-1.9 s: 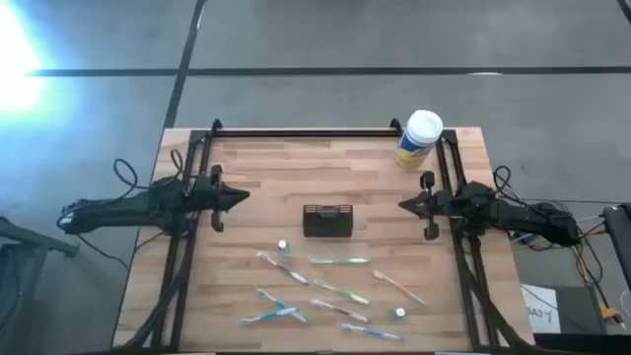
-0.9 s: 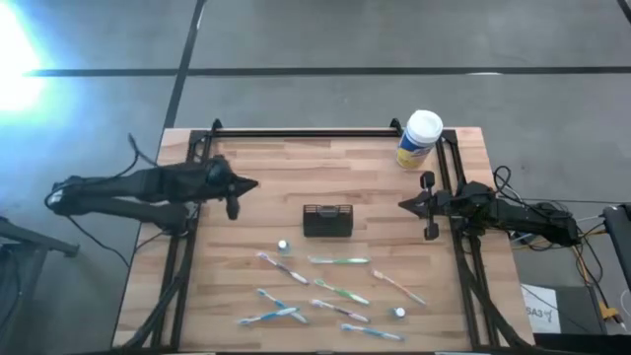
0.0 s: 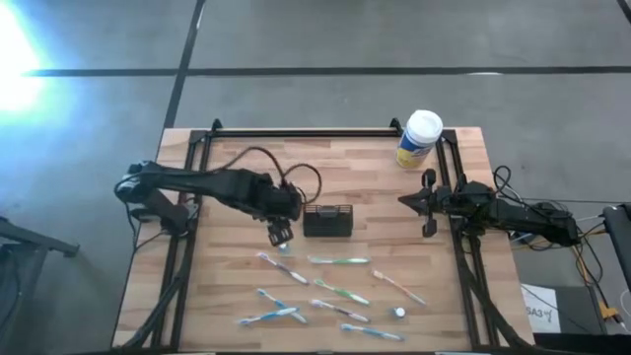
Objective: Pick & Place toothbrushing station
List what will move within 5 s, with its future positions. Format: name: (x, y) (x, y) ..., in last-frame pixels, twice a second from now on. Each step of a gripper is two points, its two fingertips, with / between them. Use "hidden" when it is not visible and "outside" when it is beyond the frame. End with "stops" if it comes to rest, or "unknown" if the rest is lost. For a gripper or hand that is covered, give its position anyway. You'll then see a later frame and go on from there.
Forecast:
small teal toothpaste tube: (284, 248) hidden hidden hidden hidden hidden hidden hidden hidden (278, 230) (270, 221)
robot's left gripper: (279, 206)/(285, 222) (278, 224)/(288, 243) (281, 232)/(288, 251) (280, 233)/(287, 252) (280, 231)/(286, 251) (278, 233)/(283, 248) (280, 238)/(282, 244) (280, 238)/(281, 244) (279, 239)/(281, 245) (279, 231)/(280, 237) (261, 208)/(261, 215)

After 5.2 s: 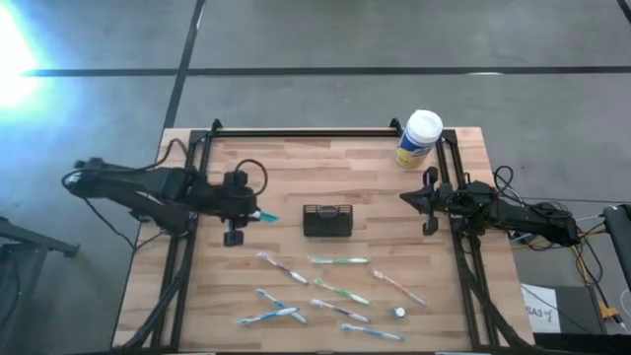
small teal toothpaste tube: (264, 216) (265, 219) (287, 214) (311, 209) hidden hidden hidden hidden hidden hidden hidden
robot's left gripper: (260, 211)/(259, 218) (258, 217)/(257, 223) (285, 206)/(284, 213) (317, 201)/(317, 208) (319, 206)/(318, 213) (323, 208)/(322, 215) (323, 216)/(322, 222) stops

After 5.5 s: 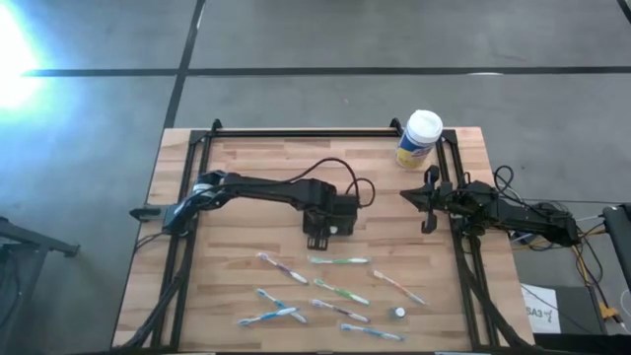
robot's left gripper: (324, 219)/(323, 230) (329, 217)/(326, 226) (331, 215)/(330, 220) (331, 211)/(329, 224) (328, 210)/(326, 222) (329, 208)/(327, 220) (334, 201)/(334, 203) (334, 203)/(334, 203) (333, 198)/(333, 198) (295, 186)/(295, 187) (267, 200)/(267, 200)

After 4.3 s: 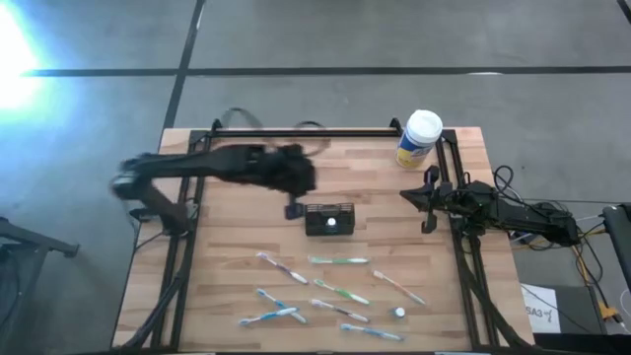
robot's left gripper: (313, 186)/(313, 186) (275, 199)/(275, 199) (258, 204)/(258, 204) (248, 195)/(248, 196) stops
robot's right gripper: (400, 193)/(400, 193) (400, 193)/(400, 193) (401, 192)/(401, 192) (402, 191)/(402, 191) (401, 193)/(401, 193) (386, 204)/(386, 204) (359, 216)/(359, 216) (338, 222)/(338, 221) (374, 245)/(374, 245) (406, 297)/(407, 292) (400, 320)/(400, 304)

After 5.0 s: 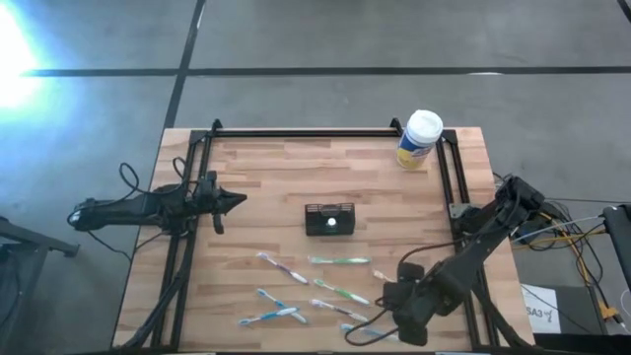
robot's right gripper: (400, 320)/(400, 304) (400, 323)/(400, 307) (401, 318)/(401, 307) (398, 310)/(398, 307) (403, 301)/(403, 301) (388, 308)/(386, 298) (387, 313)/(380, 297) (387, 315)/(380, 301) (387, 311)/(384, 304) (373, 292)/(372, 286) (338, 223)/(339, 217)

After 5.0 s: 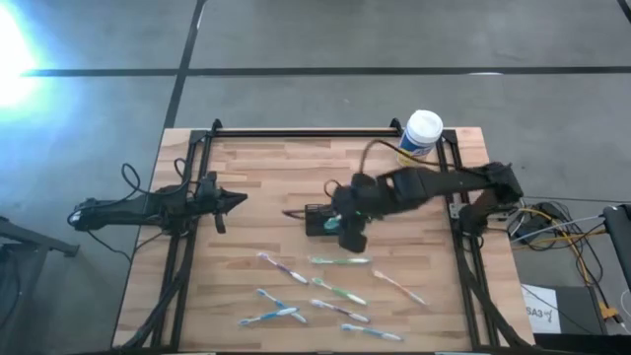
small teal toothpaste tube: (333, 222) (321, 213) (321, 218) (322, 220) hidden hidden hidden hidden hidden (323, 222) (323, 222)
robot's right gripper: (338, 223)/(339, 217) (325, 211)/(325, 205) (323, 214)/(322, 209) (323, 218)/(321, 213) (322, 221)/(320, 216) (321, 223)/(320, 218) (323, 225)/(322, 220) (322, 226)/(319, 218) (327, 223)/(325, 213) (318, 207)/(316, 198) (358, 206)/(357, 204)

